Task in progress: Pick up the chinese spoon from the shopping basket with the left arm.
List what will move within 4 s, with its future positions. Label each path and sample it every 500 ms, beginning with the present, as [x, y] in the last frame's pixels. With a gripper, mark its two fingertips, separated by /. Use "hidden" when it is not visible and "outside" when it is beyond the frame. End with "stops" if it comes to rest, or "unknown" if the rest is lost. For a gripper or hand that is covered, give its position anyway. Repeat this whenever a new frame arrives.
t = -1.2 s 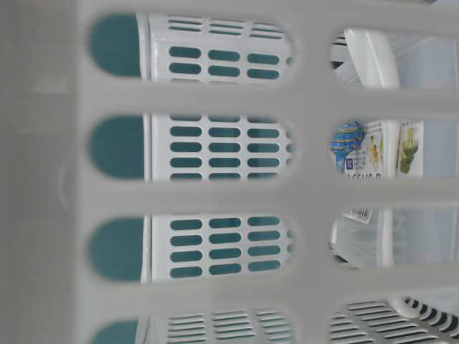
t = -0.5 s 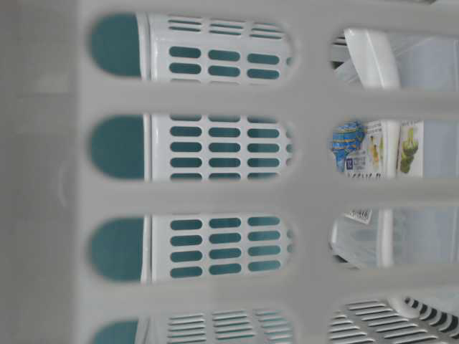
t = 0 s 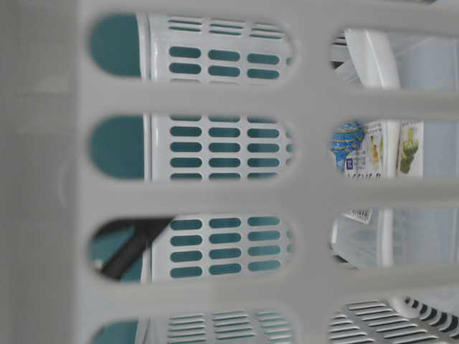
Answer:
white chinese spoon: [384, 142] [384, 142] [384, 142] [341, 138] [280, 133] hidden hidden hidden hidden
black robot gripper: [184, 204]/[176, 209] [321, 170]/[304, 206] [392, 159]/[373, 195] [373, 147]/[362, 170] [305, 140]/[303, 149] outside outside outside outside

